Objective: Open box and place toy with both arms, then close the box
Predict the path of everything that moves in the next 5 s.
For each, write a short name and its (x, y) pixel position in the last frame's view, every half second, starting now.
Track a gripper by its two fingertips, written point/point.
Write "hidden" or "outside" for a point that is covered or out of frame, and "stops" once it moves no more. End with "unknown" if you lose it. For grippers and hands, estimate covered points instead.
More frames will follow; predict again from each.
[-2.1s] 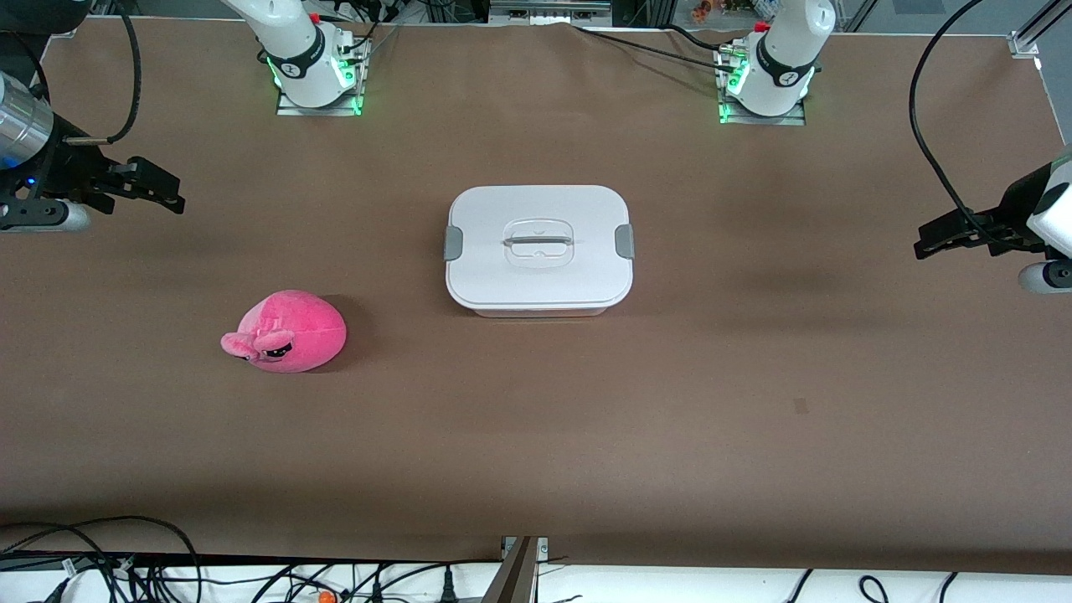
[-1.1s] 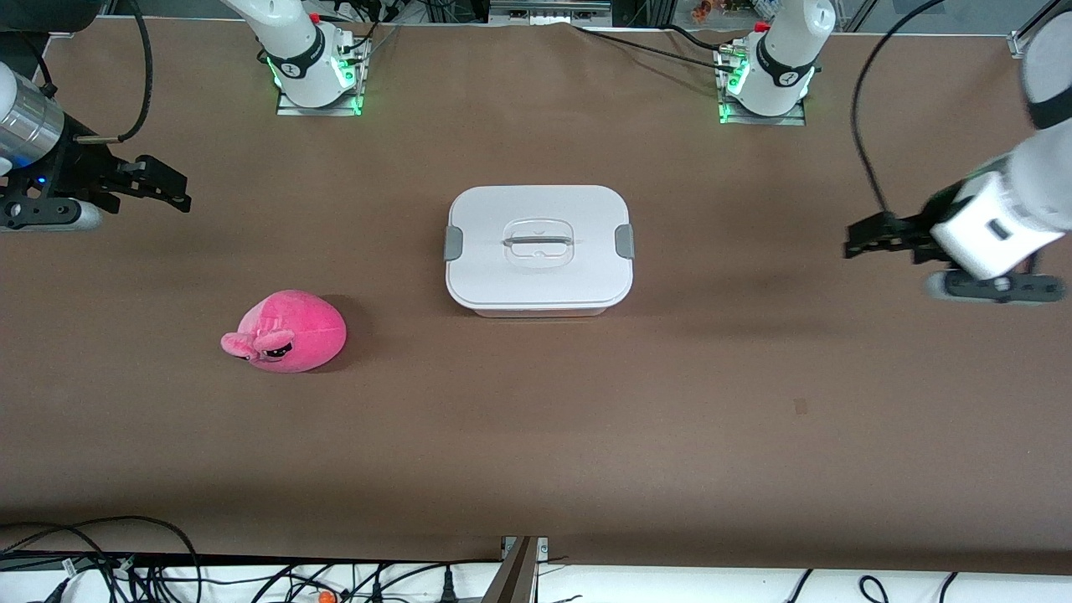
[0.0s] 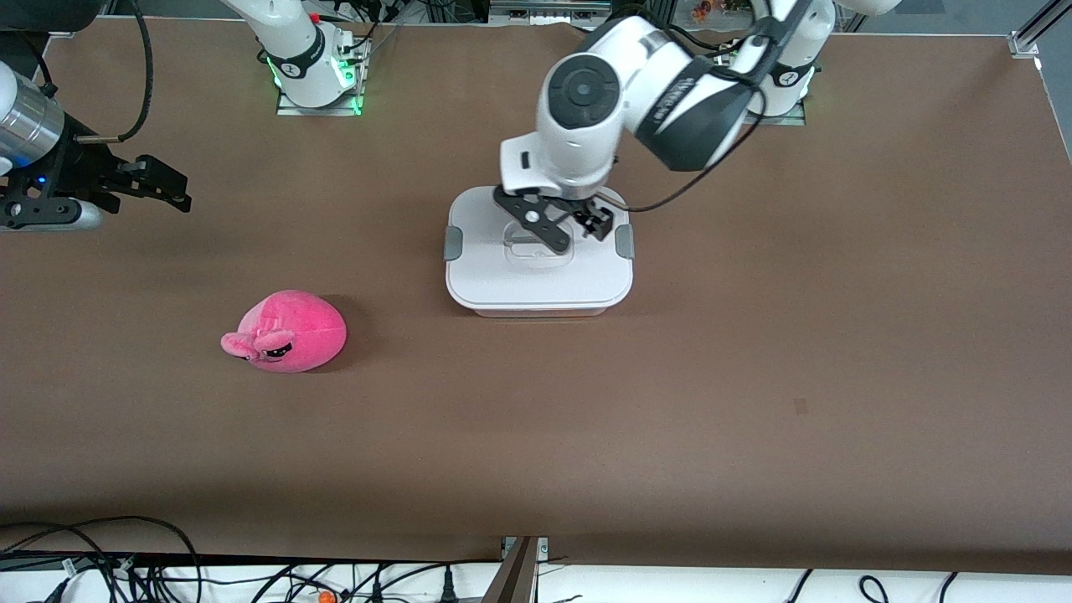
white box lid with grey clips: (539, 246) (539, 246) (539, 246) (539, 246) (539, 246) (539, 246) (539, 246) (539, 246) (541, 243) (568, 247) (696, 295)
robot's left gripper: (543, 197)/(584, 232) (539, 221)/(556, 267) (526, 206)/(535, 252) (533, 197)/(541, 243) (530, 189)/(539, 232) (537, 204)/(547, 249) (536, 219)/(543, 253) (539, 236)/(540, 239) (540, 231)/(540, 235) (561, 230)/(561, 234) (705, 287)/(706, 291)

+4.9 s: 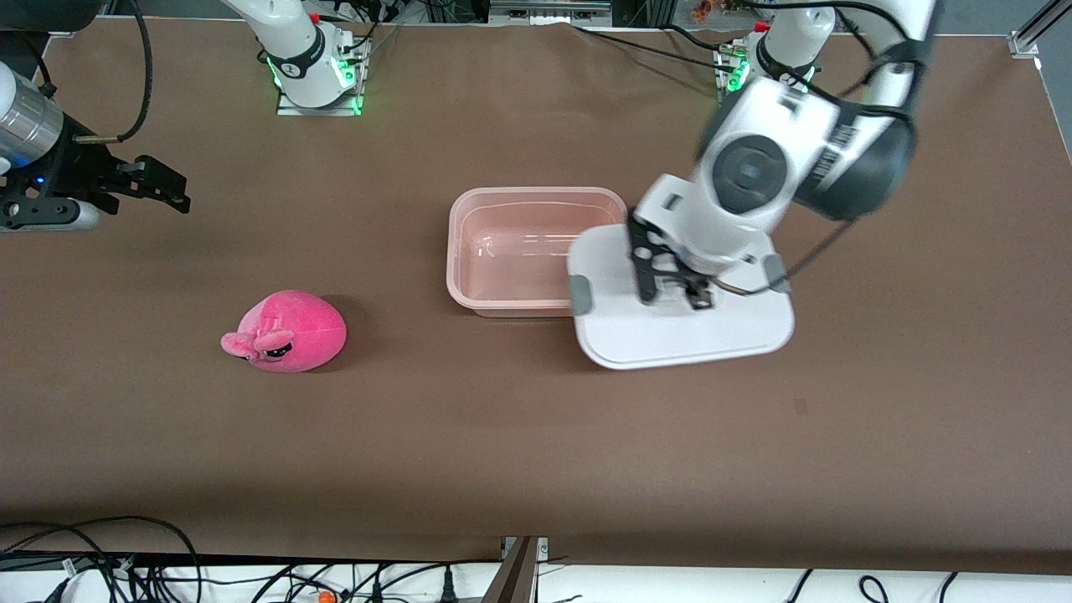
white box lid with grey clips: (680, 295) (783, 298) (882, 301) (931, 300) (946, 300) stops
pink plush toy: (288, 332) (288, 332) (288, 332) (288, 332) (288, 332) (288, 332) (288, 332) (293, 327) (306, 313) (383, 263) (445, 235)
robot's left gripper: (681, 279)/(682, 283) (804, 299)/(804, 303) (901, 297)/(901, 301) (943, 293)/(944, 297) (960, 292)/(961, 296) stops
robot's right gripper: (119, 208)/(184, 207) (118, 208)/(184, 207) (112, 209)/(179, 209) (112, 209)/(179, 209) (156, 244)/(217, 244) (209, 296)/(262, 295) (244, 313)/(286, 311) (261, 314)/(271, 314) (275, 302)/(278, 302) (366, 248)/(369, 247) (451, 207)/(453, 204)

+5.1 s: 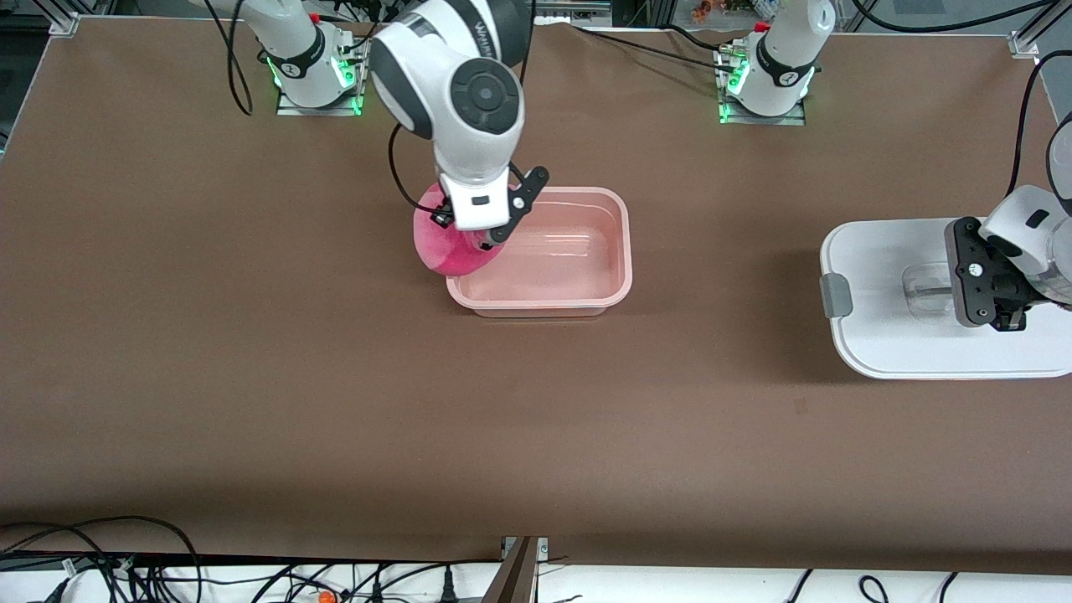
white box lid with grey clips: (950, 300) (950, 300) (950, 300) (950, 300) (950, 300) (950, 300) (939, 300) (832, 293) (699, 270) (566, 246) (541, 242)
pink plush toy: (459, 230) (475, 239) (490, 248) (507, 256) (526, 263) (551, 265) (551, 265) (551, 265) hidden hidden hidden
robot's left gripper: (965, 291)/(966, 295) (966, 290)/(967, 295) (967, 290)/(967, 295) (967, 290)/(967, 295) (967, 290)/(967, 295) (967, 290)/(967, 295) (954, 291)/(955, 296) (847, 286)/(846, 291) (685, 265)/(685, 269) (566, 233)/(566, 237) (541, 233)/(541, 236)
robot's right gripper: (458, 208)/(460, 206) (492, 203)/(493, 200) (493, 225)/(494, 222) (502, 242)/(503, 239) (522, 252)/(525, 246) (554, 266)/(577, 237) (528, 281)/(576, 259) (381, 254)/(446, 243) (253, 201)/(317, 200) (198, 184)/(262, 185) (171, 189)/(237, 190)

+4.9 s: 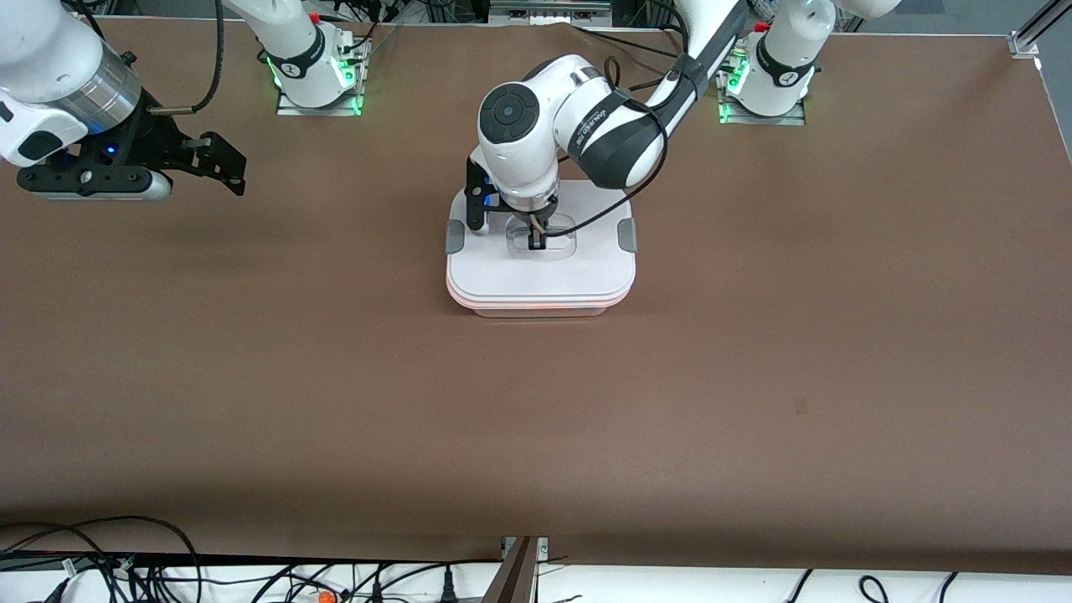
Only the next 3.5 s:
robot's left gripper: (542, 231)/(542, 234) (541, 237)/(541, 240) (539, 239)/(539, 243) (537, 237)/(541, 263) (613, 276)/(638, 325) (722, 320)/(767, 367) (871, 303)/(944, 342) (919, 236)/(1000, 250)

